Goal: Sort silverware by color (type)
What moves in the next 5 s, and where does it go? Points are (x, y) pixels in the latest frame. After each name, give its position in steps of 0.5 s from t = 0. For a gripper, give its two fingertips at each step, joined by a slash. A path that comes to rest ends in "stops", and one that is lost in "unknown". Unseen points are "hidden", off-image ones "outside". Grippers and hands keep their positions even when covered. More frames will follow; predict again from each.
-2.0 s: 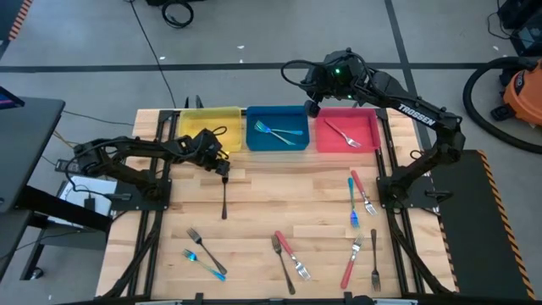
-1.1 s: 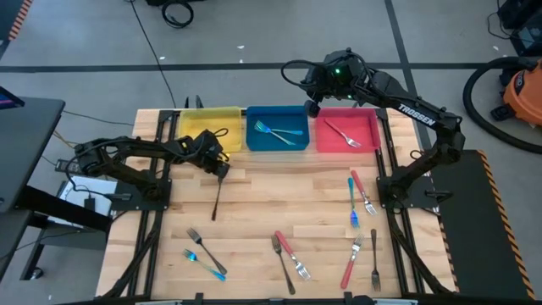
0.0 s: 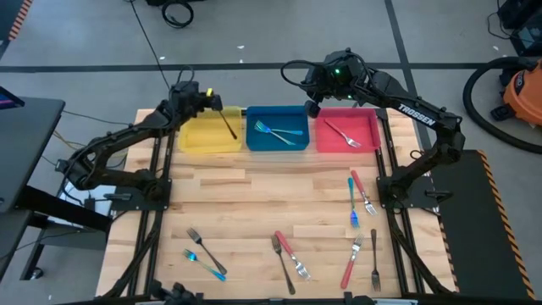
dark metal fork: (227, 124) (216, 126) (212, 130) (209, 133) stops
robot's left gripper: (213, 92)/(213, 92) (201, 98)/(201, 98) (202, 101)/(204, 101) (200, 105)/(205, 105) (212, 107)/(216, 108) (237, 123)/(240, 126) (250, 149)/(251, 154) stops
robot's right gripper: (299, 88)/(301, 84) (299, 88)/(301, 84) (299, 88)/(301, 84) (299, 88)/(301, 84) (299, 88)/(301, 85) (301, 106)/(303, 103) (300, 134)/(301, 131) (300, 159)/(302, 156) (311, 191)/(313, 187) (319, 210)/(321, 207) (316, 216)/(317, 212)

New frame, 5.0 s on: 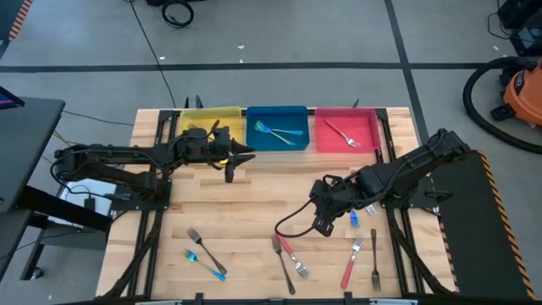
robot's right gripper: (316, 216)/(317, 212) (317, 220)/(318, 217) (313, 218)/(314, 215) (322, 220)/(322, 213) (339, 236)/(340, 227) (350, 232)/(353, 224) (353, 233)/(354, 225) (352, 232)/(352, 223) (355, 231)/(357, 223) (355, 228)/(357, 219) (357, 222)/(358, 220)

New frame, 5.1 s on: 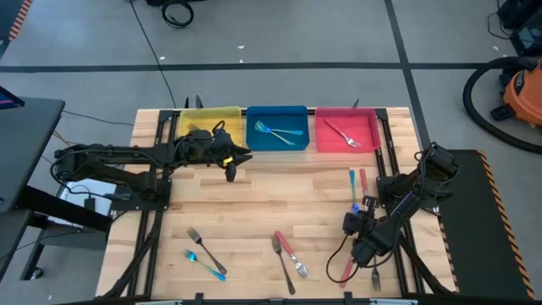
iridescent blue fork: (354, 194) (354, 197) (347, 194) (328, 181) (300, 159) (282, 136) (272, 130) stops
robot's right gripper: (359, 219)/(359, 218) (360, 218)/(360, 218) (357, 213)/(357, 213) (337, 194)/(337, 194) (299, 156)/(299, 155) (282, 138)/(282, 138) (287, 128)/(287, 127) (286, 134)/(286, 133) (286, 133)/(286, 132) (286, 134)/(287, 129) (283, 132)/(283, 127)

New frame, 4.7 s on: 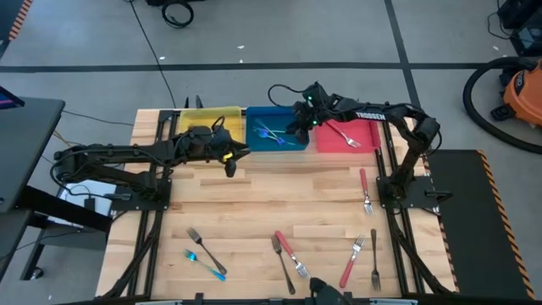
robot's left gripper: (249, 148)/(250, 153) (252, 170)/(252, 175) (259, 178)/(259, 185) (267, 199)/(266, 209) (271, 216)/(270, 223) (274, 229)/(274, 234) (273, 229)/(275, 234) (270, 229)/(272, 234) (277, 236)/(279, 242) (275, 239)/(277, 243) (278, 238)/(278, 238)
robot's right gripper: (285, 134)/(286, 130) (284, 132)/(284, 126) (286, 126)/(287, 119) (286, 133)/(287, 126) (298, 141)/(297, 133) (302, 154)/(301, 146) (304, 165)/(302, 156) stops

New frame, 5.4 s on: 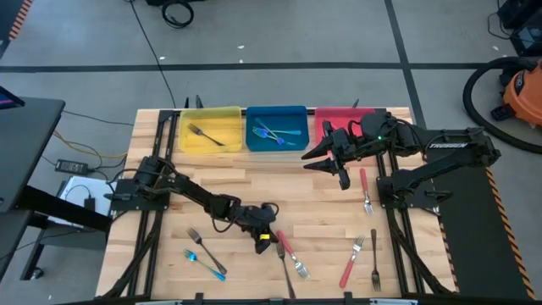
dark metal fork: (286, 269) (287, 255) (284, 231) (276, 198) (269, 166) (253, 142) (233, 127) (221, 124) (215, 126) (224, 130) (226, 135)
robot's left gripper: (278, 243)/(278, 243) (280, 233)/(280, 233) (277, 207)/(277, 208) (269, 169)/(269, 169) (251, 137)/(251, 137) (235, 121)/(235, 121) (215, 109)/(215, 109) (195, 106)/(195, 106) (197, 111)/(197, 111) (204, 118)/(204, 118) (201, 126)/(201, 126)
robot's right gripper: (304, 167)/(302, 159) (305, 169)/(303, 161) (305, 169)/(303, 161) (305, 154)/(304, 146) (310, 125)/(311, 117) (313, 111)/(315, 103) stops

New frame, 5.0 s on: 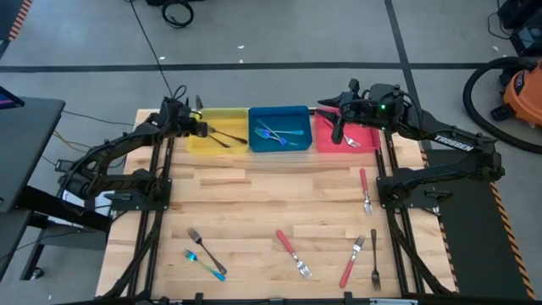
robot's left gripper: (201, 126)/(201, 126) (198, 126)/(201, 126) (202, 123)/(205, 124) (223, 125)/(225, 127) (235, 133)/(237, 136) (236, 134)/(238, 137) stops
robot's right gripper: (315, 110)/(317, 103) (314, 113)/(316, 105) (314, 113)/(316, 106) (313, 115)/(315, 108) (313, 117)/(316, 110) (322, 139)/(325, 130) (327, 182)/(327, 174) (348, 214)/(351, 208) (358, 230)/(363, 225) (359, 236)/(365, 231) (360, 236)/(366, 232)

